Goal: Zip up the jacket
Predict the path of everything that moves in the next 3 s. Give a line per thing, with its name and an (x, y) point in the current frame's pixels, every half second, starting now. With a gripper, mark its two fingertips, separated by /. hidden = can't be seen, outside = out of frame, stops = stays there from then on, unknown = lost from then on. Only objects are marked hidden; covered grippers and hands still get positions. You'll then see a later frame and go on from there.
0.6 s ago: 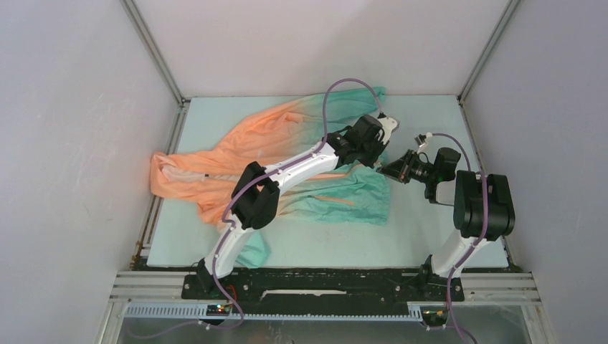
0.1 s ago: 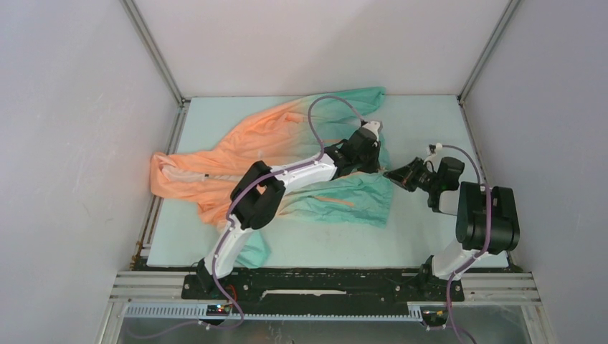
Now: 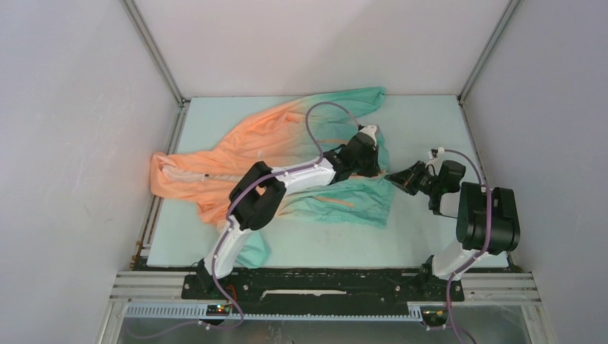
orange and teal jacket: (285, 173) (289, 173) (296, 173) stops
robot's left gripper: (377, 168)/(377, 168) (350, 160)/(350, 160) (215, 156)/(215, 156) (154, 175)/(154, 175) (215, 168)/(240, 159) (154, 150)/(183, 165) unknown
robot's right gripper: (387, 176)/(387, 176) (400, 177)/(400, 177) (407, 178)/(407, 178) (407, 174)/(408, 176) (403, 158)/(430, 167) (479, 185)/(513, 175) unknown

